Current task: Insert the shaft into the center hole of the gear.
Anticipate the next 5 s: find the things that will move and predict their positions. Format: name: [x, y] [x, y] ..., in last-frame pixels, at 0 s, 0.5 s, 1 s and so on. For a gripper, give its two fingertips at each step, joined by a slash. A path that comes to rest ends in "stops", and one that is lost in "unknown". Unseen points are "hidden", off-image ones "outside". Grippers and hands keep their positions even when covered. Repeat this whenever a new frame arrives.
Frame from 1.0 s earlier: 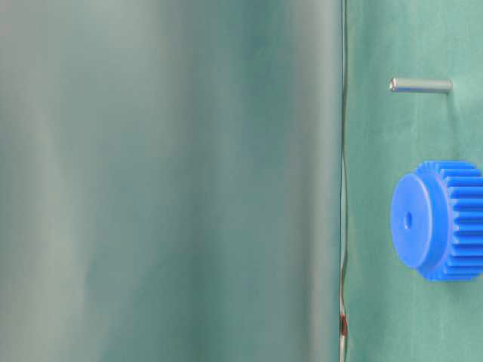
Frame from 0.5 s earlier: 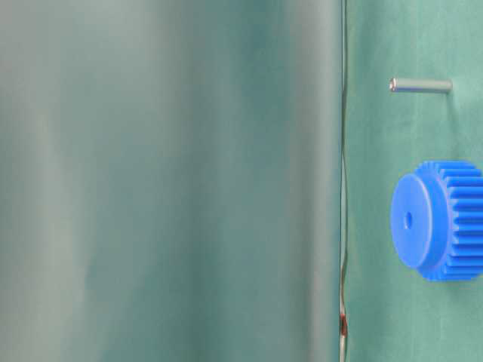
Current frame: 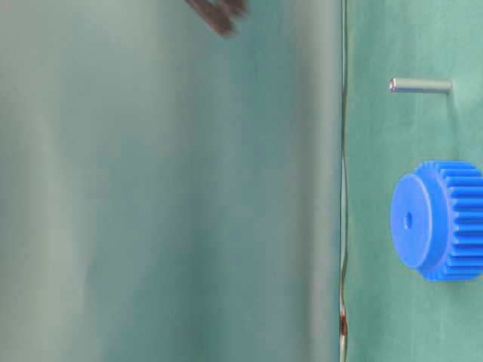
metal shaft: [421, 85] [421, 85] [421, 85] [421, 84] [398, 88] [352, 118] [351, 152] [363, 186] [375, 220] [383, 225] [391, 222]
black robot gripper: [244, 14]/[229, 35] [374, 79]/[348, 79] [414, 92]/[386, 88] [412, 94]/[399, 92] [386, 98]/[379, 96] [341, 126]/[334, 124] [340, 161]/[333, 159] [352, 196]/[345, 193] [363, 231]/[357, 228] [372, 236]/[366, 233] [380, 233]/[373, 230]

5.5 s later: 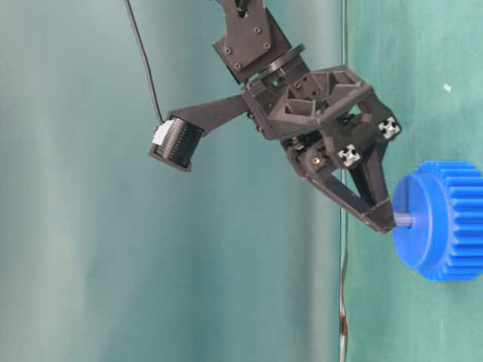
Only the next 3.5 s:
metal shaft: [399, 219] [420, 217] [423, 217] [427, 217] stops
black robot gripper: [387, 230]/[380, 227] [406, 229]/[399, 226] [391, 233]/[378, 226] [376, 237]/[358, 226] [269, 187]/[261, 182] [181, 78]/[175, 78] [144, 12]/[138, 13] [146, 13]/[139, 14]

